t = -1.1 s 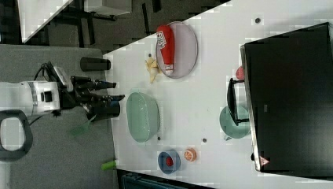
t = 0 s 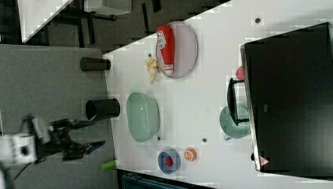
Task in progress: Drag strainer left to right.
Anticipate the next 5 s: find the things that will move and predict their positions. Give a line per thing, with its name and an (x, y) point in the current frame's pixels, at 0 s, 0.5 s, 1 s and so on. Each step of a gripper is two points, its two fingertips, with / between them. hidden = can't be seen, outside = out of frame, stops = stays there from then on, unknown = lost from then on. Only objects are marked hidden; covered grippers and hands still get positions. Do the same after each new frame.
green oval strainer: (143, 117) (143, 117) (143, 117) (144, 118) (146, 117) (149, 116) (151, 114) (164, 111) (177, 108) (184, 108) (191, 108)
black robot gripper: (95, 123)/(106, 142) (106, 118)/(116, 137) (118, 114)/(127, 133) (135, 113)/(141, 132) (148, 110)/(152, 131) (151, 107)/(155, 129) (154, 104)/(157, 127) (170, 99)/(172, 123) (184, 95)/(186, 119) (188, 95)/(193, 118) (193, 96)/(200, 117)

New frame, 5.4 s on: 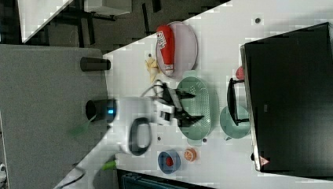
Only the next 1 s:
black robot gripper: (196, 96)/(204, 116) (158, 105)/(168, 127) (119, 113)/(131, 138)

